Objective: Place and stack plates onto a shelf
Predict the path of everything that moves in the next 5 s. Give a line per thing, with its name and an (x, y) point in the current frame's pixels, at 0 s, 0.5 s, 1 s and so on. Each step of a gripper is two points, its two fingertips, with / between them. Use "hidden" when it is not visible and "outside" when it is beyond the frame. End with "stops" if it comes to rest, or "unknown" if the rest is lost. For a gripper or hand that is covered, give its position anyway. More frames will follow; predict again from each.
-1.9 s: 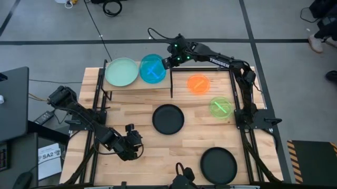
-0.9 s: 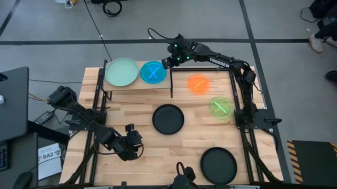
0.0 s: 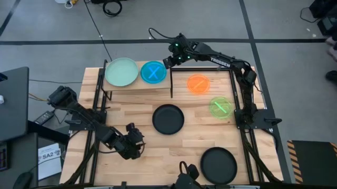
black plate: (168, 119) (168, 119) (168, 119) (168, 119) (168, 119) (168, 119) (167, 121) (167, 122) (167, 126) (165, 131) (161, 124)
robot's left gripper: (144, 137)/(146, 143) (149, 128)/(152, 133) (150, 119)/(155, 122) (150, 113)/(155, 115) (149, 114)/(154, 116) (151, 117)/(156, 119) (152, 118)/(154, 119) (153, 118)/(154, 119) (153, 120)/(154, 120) (155, 121)/(155, 121) (152, 114)/(152, 114)
robot's right gripper: (166, 64)/(168, 63) (181, 67)/(183, 65) (194, 83)/(195, 80) (202, 100)/(203, 97) (199, 105)/(201, 102) stops

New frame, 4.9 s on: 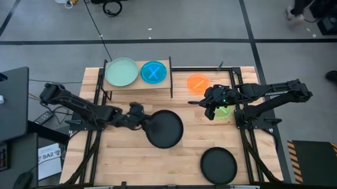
black plate: (164, 129) (152, 102) (135, 79) (124, 69) (121, 66) (121, 67) (122, 68) (124, 71) stops
robot's left gripper: (153, 117)/(153, 117) (142, 93)/(142, 93) (119, 73)/(119, 73) (106, 66)/(106, 66) (106, 68)/(106, 68) (106, 69)/(107, 68) (106, 69)/(107, 68) (104, 69)/(108, 68) (103, 70)/(109, 68) (108, 67)/(114, 65) (131, 75)/(136, 79)
robot's right gripper: (199, 105)/(200, 102) (199, 105)/(200, 102) (199, 105)/(200, 102) (199, 105)/(200, 102) (199, 105)/(200, 102) (199, 105)/(200, 102) (199, 105)/(200, 102) (199, 105)/(200, 102) (199, 106)/(200, 103) (200, 115)/(201, 112) (206, 136)/(205, 132)

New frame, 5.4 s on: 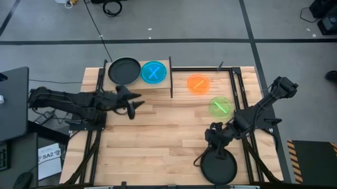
black plate: (219, 165) (219, 165) (219, 165) (219, 166) (219, 166) (216, 165) (211, 163) (207, 160) (198, 150) (187, 137) (177, 123)
robot's left gripper: (142, 96)/(145, 101) (154, 111)/(156, 118) (158, 117)/(160, 124) (158, 117)/(160, 124) (158, 117)/(160, 124) (158, 117)/(160, 124) (158, 117)/(160, 124) (158, 117)/(160, 124) (158, 117)/(160, 124) (159, 114)/(162, 121) (157, 109)/(161, 115)
robot's right gripper: (209, 149)/(209, 146) (209, 152)/(209, 148) (209, 152)/(209, 148) (211, 151)/(211, 148) (212, 152)/(211, 149) (211, 150)/(211, 150) (208, 146)/(208, 146) (206, 142)/(205, 142) (201, 133)/(201, 132) (192, 121)/(192, 121) (187, 109)/(187, 109)

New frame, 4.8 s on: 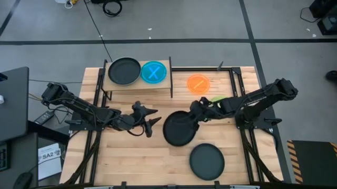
black plate: (180, 129) (174, 117) (170, 109) (169, 106) (168, 105) (166, 105) (166, 109) (166, 108) (163, 102) (161, 96) (147, 77)
robot's left gripper: (158, 111)/(161, 117) (155, 106)/(159, 112) (153, 103)/(158, 108) (152, 100)/(156, 105) (153, 101)/(154, 102) (152, 100)/(153, 101) (152, 101)/(153, 101) (153, 101)/(153, 101) (152, 100)/(152, 100) (147, 90)/(147, 90) (130, 69)/(130, 69)
robot's right gripper: (188, 114)/(188, 113) (184, 103)/(184, 103) (182, 97)/(182, 97) (182, 95)/(182, 94) (182, 95)/(182, 95) (181, 97)/(182, 96) (178, 99)/(180, 97) (175, 100)/(177, 97) (184, 93)/(185, 90) (197, 90)/(199, 87) (198, 90)/(199, 87)

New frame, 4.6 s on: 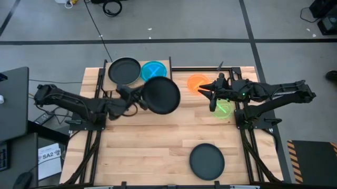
black plate: (161, 95) (143, 73) (129, 60) (123, 62) (122, 65) (124, 67) (125, 69) stops
robot's left gripper: (144, 85)/(144, 85) (126, 66)/(126, 66) (109, 58)/(109, 58) (105, 65)/(105, 65) (106, 68)/(106, 67) (108, 69)/(109, 69) (108, 69)/(108, 68) (106, 69)/(110, 68) (105, 69)/(110, 67) (109, 64)/(114, 62) (126, 61)/(130, 61)

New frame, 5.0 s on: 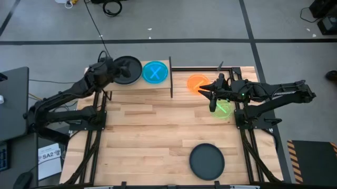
robot's left gripper: (126, 61)/(130, 61) (139, 76)/(142, 79) (146, 98)/(148, 103) (157, 115)/(159, 121) (162, 122)/(163, 128) stops
robot's right gripper: (198, 91)/(200, 87) (198, 91)/(200, 87) (198, 91)/(200, 88) (198, 94)/(199, 90) (199, 90)/(201, 87) (197, 93)/(198, 90) stops

